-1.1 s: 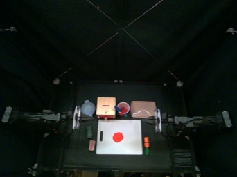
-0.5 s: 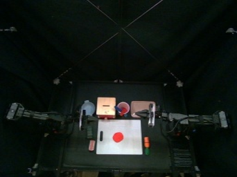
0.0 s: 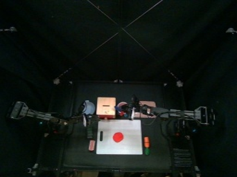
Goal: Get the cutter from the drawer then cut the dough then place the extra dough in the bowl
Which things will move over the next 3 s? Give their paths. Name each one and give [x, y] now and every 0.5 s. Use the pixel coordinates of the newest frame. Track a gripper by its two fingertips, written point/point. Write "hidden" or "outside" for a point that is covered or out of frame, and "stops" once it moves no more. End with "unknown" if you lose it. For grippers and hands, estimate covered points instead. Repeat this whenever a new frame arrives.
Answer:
left gripper: [100, 119]/[100, 120] [103, 119]/[103, 120] [104, 120]/[104, 121] [107, 118]/[105, 120] [107, 118]/[105, 120] [107, 118]/[106, 120] [107, 120]/[106, 122]
right gripper: [120, 106]/[119, 109] [105, 103]/[103, 106] [105, 103]/[103, 106] [108, 104]/[107, 107] stops

